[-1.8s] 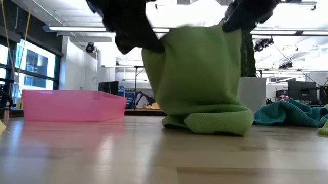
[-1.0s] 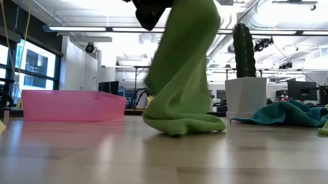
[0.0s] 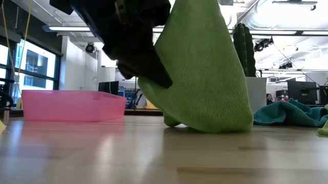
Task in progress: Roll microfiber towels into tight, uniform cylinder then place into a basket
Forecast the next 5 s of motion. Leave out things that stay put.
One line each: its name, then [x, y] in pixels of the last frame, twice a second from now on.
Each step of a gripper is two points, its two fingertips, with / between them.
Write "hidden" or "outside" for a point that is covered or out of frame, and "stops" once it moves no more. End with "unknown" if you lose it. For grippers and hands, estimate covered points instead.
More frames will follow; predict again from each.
green microfiber towel: [201, 73] [181, 64] [177, 60] [178, 57] [178, 54] [175, 58] [174, 62] [175, 70] [177, 88] [156, 82] [154, 95]
robot's left gripper: [172, 74]/[173, 73] [144, 54]/[144, 53] [121, 21]/[121, 21] outside outside [125, 10]/[125, 10] [123, 14]/[123, 14] [119, 37]/[119, 37] [97, 57]/[97, 57] [27, 24]/[26, 24] [4, 29]/[4, 28]
robot's right gripper: outside outside outside outside outside outside [218, 18]/[218, 18] [233, 28]/[233, 28] [256, 47]/[256, 47] [304, 54]/[304, 54] [303, 58]/[303, 58]

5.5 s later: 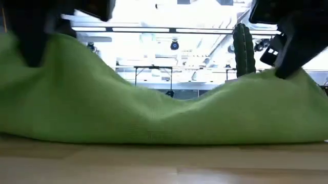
green microfiber towel: [151, 107] [149, 112] [149, 115] [149, 117] [151, 117] [149, 118] [148, 118] [147, 119] [146, 119] [146, 121] [146, 123]
robot's left gripper: [43, 54]/[43, 53] [75, 79]/[75, 79] [74, 94]/[74, 94] [77, 96]/[77, 96] [85, 95]/[85, 95] [85, 95]/[85, 95] [87, 95]/[87, 95] [87, 96]/[87, 96] [84, 95]/[85, 96] [52, 87]/[52, 90] [49, 85]/[45, 85]
robot's right gripper: [276, 77]/[276, 77] [242, 88]/[242, 88] [238, 107]/[238, 107] [236, 106]/[236, 106] [235, 105]/[235, 105] [233, 104]/[232, 104] [228, 89]/[227, 92] [237, 126]/[236, 125] [239, 129]/[238, 127] stops

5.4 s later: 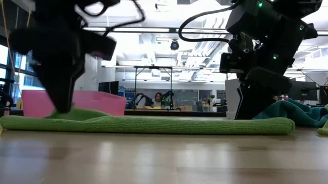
green microfiber towel: [146, 124] [140, 125] [142, 127] [158, 130] [173, 133] [184, 132] [214, 130] [238, 128] [239, 128] [222, 131] [190, 131]
robot's left gripper: [68, 104]/[65, 104] [12, 117]/[6, 117] [70, 81]/[65, 76] [93, 35]/[89, 27] outside outside outside outside outside outside outside
robot's right gripper: [238, 129]/[237, 127] [237, 128]/[236, 126] [247, 132]/[248, 131] [236, 91]/[227, 94] [157, 102]/[151, 100] [125, 127]/[121, 124] [185, 143]/[183, 143] [185, 120]/[186, 118] [241, 115]/[234, 114] [200, 127]/[193, 124] [196, 100]/[192, 100]

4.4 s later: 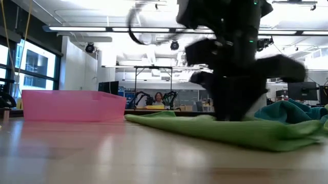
green microfiber towel: [230, 131] [190, 131] stops
robot's left gripper: outside outside outside outside outside [140, 51]/[136, 49] [153, 61]/[147, 52] [143, 55]/[135, 41] [139, 38]/[127, 17] [145, 37]/[129, 26] [154, 47]/[143, 40]
robot's right gripper: [226, 132]/[216, 129] [183, 105]/[180, 105] [222, 44]/[219, 46] [248, 64]/[246, 64] [225, 59]/[221, 62] [224, 79]/[218, 84] [239, 68]/[227, 76] [243, 71]/[225, 78] [280, 107]/[252, 105] [282, 114]/[253, 109] [269, 122]/[242, 115]

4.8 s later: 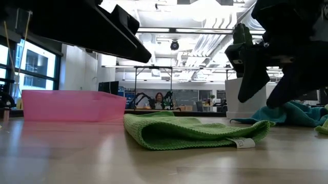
green microfiber towel: [190, 131] [190, 131] [191, 131] [194, 131] [191, 128] [187, 124] [186, 121] [187, 118] [188, 120] [189, 123] [189, 125]
robot's left gripper: [152, 43]/[140, 35] [147, 70]/[133, 67] [150, 101]/[136, 105] [148, 123]/[133, 131] [144, 124]/[141, 125] [147, 108]/[147, 108] [145, 107]/[145, 107] [144, 92]/[145, 92] [128, 111]/[128, 111] [123, 118]/[123, 117] [124, 128]/[124, 127]
robot's right gripper: [267, 105]/[242, 100] [271, 138]/[243, 128] [265, 139]/[238, 129] [260, 142]/[233, 131] [257, 143]/[244, 138] [251, 140]/[250, 140] [242, 136]/[242, 136] [251, 136]/[251, 136] [236, 133]/[236, 133] [271, 95]/[262, 109] [306, 34]/[276, 51]

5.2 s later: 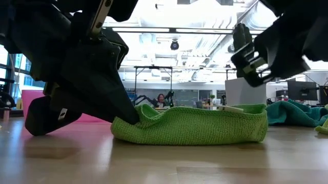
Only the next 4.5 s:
green microfiber towel: [189, 125] [189, 125] [181, 129] [178, 127] [176, 128] [176, 128] [176, 128] [177, 129] [179, 130] [179, 130]
robot's left gripper: [123, 129]/[124, 129] [126, 128]/[127, 128] [126, 128]/[126, 128] [133, 115]/[134, 115] [106, 129]/[108, 114] [158, 53]/[155, 27] [151, 28]/outside [149, 114]/[142, 106] [150, 111]/[145, 108] [135, 126]/[130, 123]
robot's right gripper: [307, 57]/[276, 71] [304, 96]/[274, 105] [233, 117]/[220, 119] [229, 133]/[219, 133] stops

